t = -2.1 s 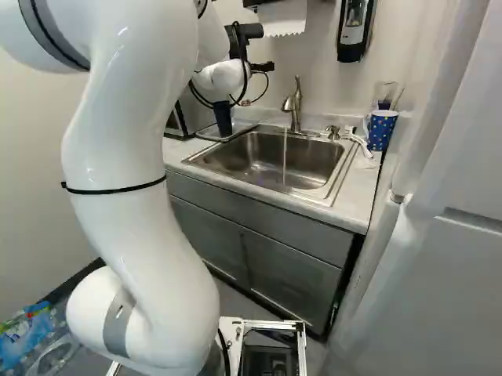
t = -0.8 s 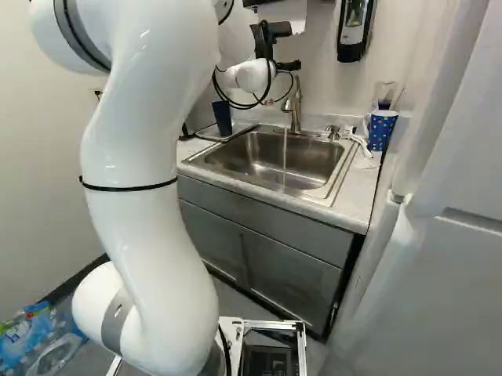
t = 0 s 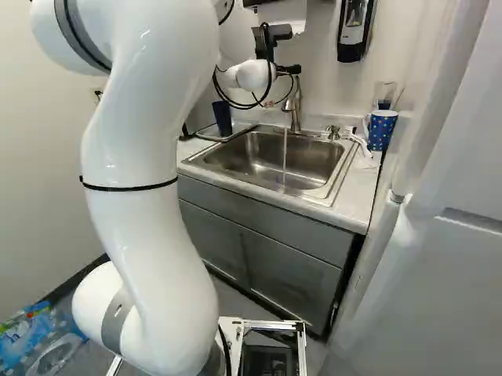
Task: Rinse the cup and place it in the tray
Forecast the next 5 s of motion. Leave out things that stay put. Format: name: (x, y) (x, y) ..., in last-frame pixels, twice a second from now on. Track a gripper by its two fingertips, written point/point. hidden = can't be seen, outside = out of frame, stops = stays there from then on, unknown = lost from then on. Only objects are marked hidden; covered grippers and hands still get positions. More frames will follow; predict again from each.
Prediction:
black robot gripper: (268, 70)/(300, 70) (268, 72)/(300, 72) (268, 75)/(300, 76) (268, 75)/(300, 75) (268, 70)/(300, 70) (269, 65)/(302, 65) (271, 64)/(308, 65) (272, 71)/(310, 73) (268, 91)/(308, 94) (263, 114)/(304, 118) (260, 128)/(300, 136)

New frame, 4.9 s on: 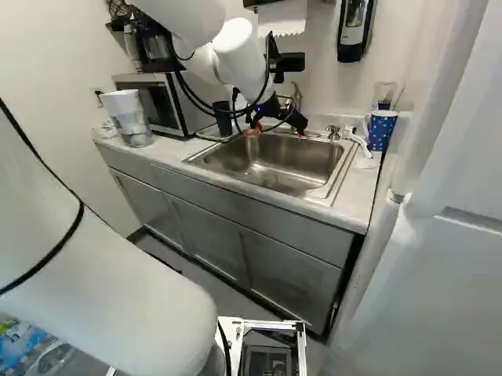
metal faucet handle: (297, 90) (297, 90) (297, 90) (297, 90) (305, 89) (313, 89) (327, 86) (339, 83) (348, 81) stops

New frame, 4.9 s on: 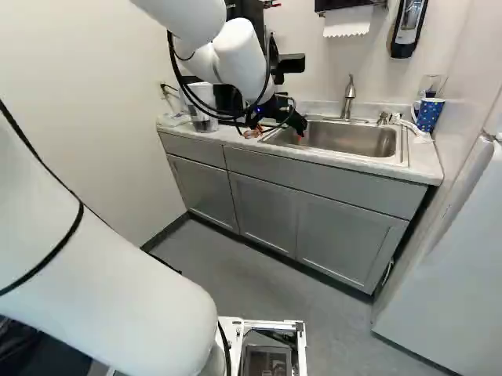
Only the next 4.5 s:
black robot gripper: (260, 128)/(300, 137) (257, 132)/(297, 140) (252, 139)/(292, 144) (243, 147)/(283, 149) (233, 155)/(273, 159) (223, 165)/(263, 170) (216, 173)/(256, 177) (212, 177)/(252, 182) stops

